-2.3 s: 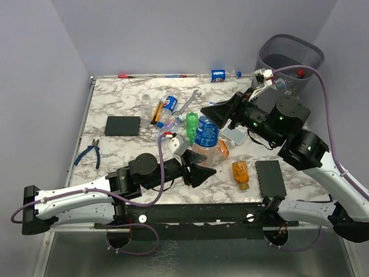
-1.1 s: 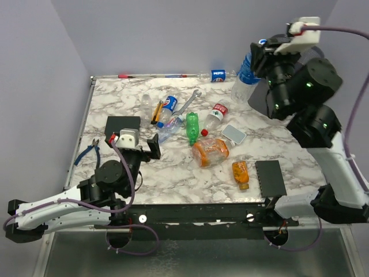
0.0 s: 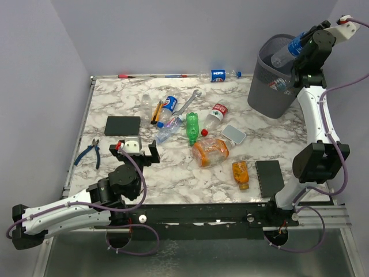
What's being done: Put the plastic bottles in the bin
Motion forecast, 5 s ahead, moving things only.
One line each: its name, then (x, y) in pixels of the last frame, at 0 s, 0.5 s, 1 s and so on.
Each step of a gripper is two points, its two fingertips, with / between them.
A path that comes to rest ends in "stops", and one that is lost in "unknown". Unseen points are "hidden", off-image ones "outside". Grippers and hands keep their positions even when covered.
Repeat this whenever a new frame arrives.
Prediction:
clear bottle with blue label: (290, 50) (280, 72) (276, 82) stops
small orange juice bottle: (240, 174) (240, 174) (240, 174) (240, 174) (240, 174) (240, 174) (240, 174) (235, 169) (221, 156) (197, 148) (173, 139)
robot's left gripper: (129, 140)/(154, 140) (132, 140)/(156, 141) (138, 140)/(162, 142) (147, 141)/(170, 145) (195, 158)/(213, 169) (230, 164)/(248, 173) (233, 165)/(252, 171) (233, 167)/(245, 171) (214, 146)/(227, 146) (170, 140)/(175, 135) (167, 137)/(171, 131)
robot's right gripper: (316, 28)/(321, 33) (297, 26)/(312, 38) (269, 17)/(288, 24) (226, 122)/(240, 126) (239, 143)/(254, 152) (258, 143)/(270, 155) (262, 143)/(274, 156) (263, 145)/(275, 158) (252, 136)/(265, 139) (208, 145)/(215, 143) (181, 148)/(192, 144)

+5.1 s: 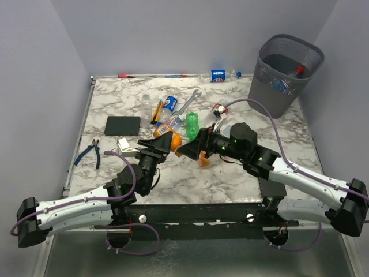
small orange juice bottle: (168, 137) (165, 137) (161, 136) (161, 136) (188, 140) (195, 155) (197, 156) (197, 156) (198, 157) (201, 158) (212, 151)
robot's left gripper: (167, 137)/(171, 131) (163, 136)/(166, 130) (160, 136)/(163, 130) (159, 137)/(164, 130) (140, 123)/(162, 128) (182, 138)/(189, 163) (188, 146)/(189, 171) (191, 147)/(192, 169) (191, 148)/(193, 162) (200, 160)/(206, 173) (209, 165)/(215, 174)
robot's right gripper: (178, 148)/(189, 144) (176, 143)/(185, 139) (166, 149)/(173, 145) (167, 152)/(170, 150) (196, 155)/(201, 152) (204, 174)/(210, 171) (205, 165)/(210, 160) (202, 170)/(207, 166) (201, 170)/(210, 160) (219, 149)/(228, 135) (201, 146)/(211, 135)

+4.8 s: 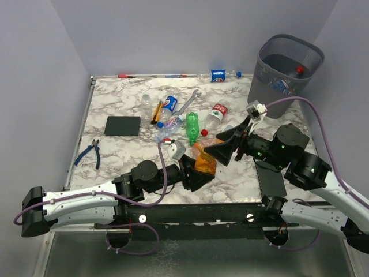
small orange juice bottle: (205, 162) (220, 138) (234, 114) (256, 79) (293, 41) (288, 53) (272, 74) (274, 83) stops
robot's left gripper: (208, 165)/(214, 175) (209, 165)/(215, 173) (198, 156)/(210, 168) (134, 137)/(155, 135) (121, 144)/(139, 141) (127, 144)/(146, 142) (126, 144)/(145, 142) (134, 145)/(156, 145) (171, 147)/(192, 157) (203, 147)/(215, 166) (209, 155)/(214, 171)
robot's right gripper: (205, 148)/(216, 135) (196, 149)/(204, 140) (199, 148)/(203, 144) (263, 68)/(273, 68) (315, 19)/(323, 27) (301, 37)/(307, 43) (294, 22)/(307, 35) (251, 41)/(265, 44) (228, 140)/(237, 145) (240, 148)/(247, 158) (245, 150)/(252, 161)

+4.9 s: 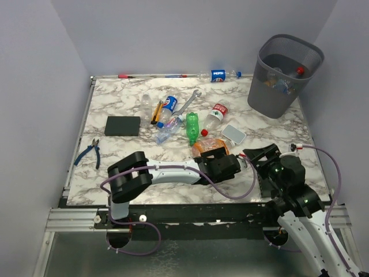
large clear bottle with orange label: (212, 152) (211, 150) (208, 150) (206, 151) (206, 154) (206, 158) (203, 177) (199, 182) (197, 182) (196, 180) (194, 175)
robot's left gripper: (209, 155)/(214, 171) (210, 157)/(212, 164) (204, 158)/(206, 160) (181, 139)/(199, 149) (183, 143)/(200, 149) (185, 153)/(197, 157) (182, 169)/(191, 171) (178, 171)/(186, 172) (176, 152)/(194, 155) (179, 164)/(197, 170) (174, 171)/(191, 176)
robot's right gripper: (244, 150)/(251, 161) (247, 151)/(254, 162) (249, 145)/(258, 155) (229, 150)/(239, 160) (222, 150)/(230, 159) (221, 153)/(229, 162) (221, 155)/(229, 165) (220, 162)/(227, 172) (223, 166)/(229, 176) (208, 184)/(218, 193) (196, 163)/(206, 172)

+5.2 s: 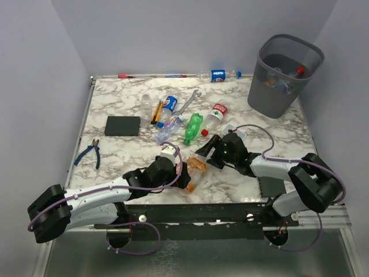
large clear bottle with orange label: (193, 173) (192, 173) (192, 173) (200, 167) (207, 160) (208, 160) (206, 160) (205, 160) (205, 159) (204, 155) (205, 155)
robot's left gripper: (174, 173)/(190, 178) (172, 175)/(187, 177) (177, 178)/(186, 179) (174, 171)/(190, 173) (188, 162)/(196, 171) (191, 156)/(197, 169) (197, 159)/(201, 175) (204, 167)/(205, 175) (203, 165)/(204, 172) (201, 159)/(204, 167) (201, 160)/(205, 167)
robot's right gripper: (197, 152)/(207, 160) (194, 170)/(205, 175) (187, 169)/(196, 177) (196, 165)/(200, 167) (203, 156)/(204, 155) (204, 156)/(204, 153) (203, 159)/(202, 156) (204, 160)/(201, 154) (212, 144)/(213, 132) (204, 126)/(214, 120) (202, 126)/(208, 124)

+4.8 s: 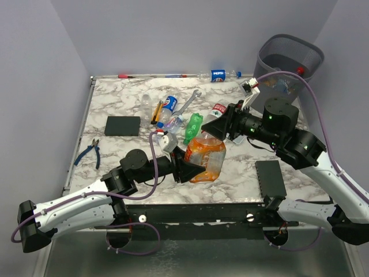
large clear bottle with orange label: (205, 155) (205, 155) (223, 107) (290, 38) (302, 41) (280, 57) (279, 61) (281, 60) stops
robot's left gripper: (201, 160)/(205, 167) (201, 160)/(205, 167) (181, 142)/(196, 158) (142, 133)/(164, 140) (137, 138)/(159, 143) (140, 139)/(162, 144) (142, 139)/(164, 145) (143, 140)/(165, 146) (147, 142)/(169, 148) (159, 139)/(181, 142) (182, 134)/(202, 138)
robot's right gripper: (202, 126)/(209, 123) (202, 128)/(206, 126) (230, 76)/(236, 76) (321, 5)/(328, 11) (320, 23)/(325, 27) (293, 40)/(298, 42) (283, 41)/(297, 47) (315, 6)/(327, 18) (295, 41)/(303, 52) (228, 81)/(236, 85) (235, 139)/(243, 144)

